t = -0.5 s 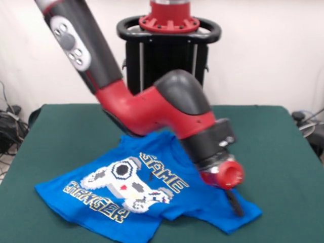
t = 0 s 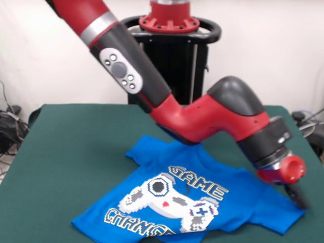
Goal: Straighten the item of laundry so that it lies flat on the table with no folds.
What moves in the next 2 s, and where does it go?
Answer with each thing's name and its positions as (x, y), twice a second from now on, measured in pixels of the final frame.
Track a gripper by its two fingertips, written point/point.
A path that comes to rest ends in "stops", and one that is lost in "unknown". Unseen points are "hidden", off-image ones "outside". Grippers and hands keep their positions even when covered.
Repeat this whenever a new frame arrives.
gripper: (309, 208)/(309, 208) (321, 191)/(321, 191) (288, 181)/(288, 181) (260, 169)/(260, 169) (229, 156)/(229, 156)

